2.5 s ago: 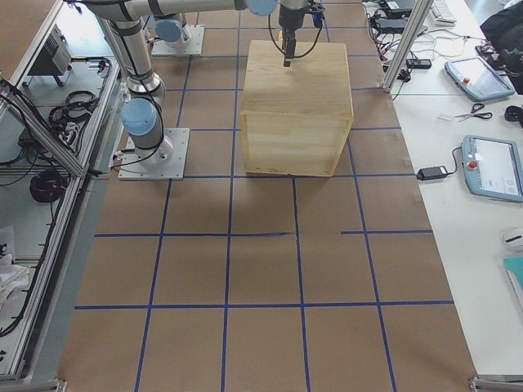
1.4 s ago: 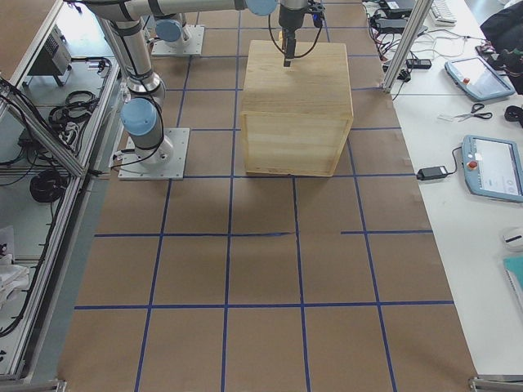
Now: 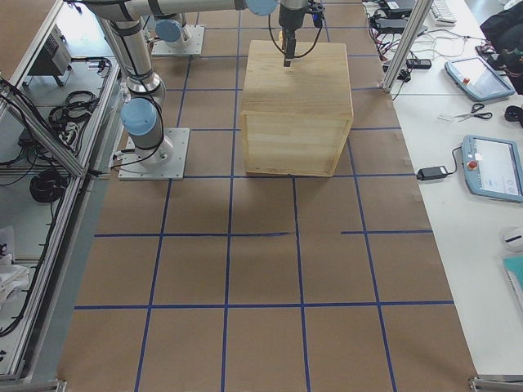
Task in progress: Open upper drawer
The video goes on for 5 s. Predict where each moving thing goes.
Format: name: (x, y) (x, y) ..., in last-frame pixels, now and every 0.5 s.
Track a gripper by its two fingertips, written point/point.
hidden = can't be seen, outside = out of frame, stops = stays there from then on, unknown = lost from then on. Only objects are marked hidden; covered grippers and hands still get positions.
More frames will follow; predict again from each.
right gripper: outside outside (294, 36)/(297, 36) (294, 39)/(298, 39) (295, 45)/(298, 45) (295, 49)/(298, 49) (295, 52)/(298, 52) stops

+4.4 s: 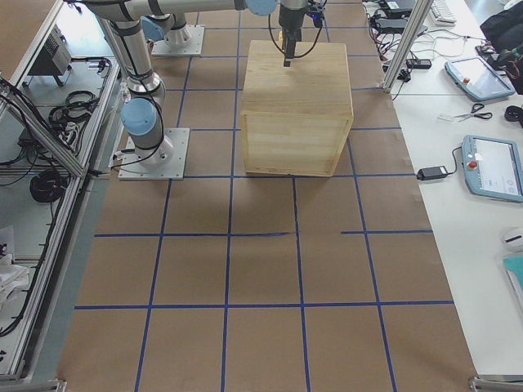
wooden drawer: hidden hidden hidden hidden hidden hidden (297, 72) (297, 69) (297, 66) (297, 64) (297, 61)
right gripper: (294, 54)/(297, 54) (295, 54)/(298, 54) (295, 55)/(298, 55) (295, 54)/(299, 54) (296, 53)/(299, 53) (296, 51)/(299, 51) (297, 49)/(300, 49) (297, 46)/(301, 46) (298, 43)/(301, 43) stops

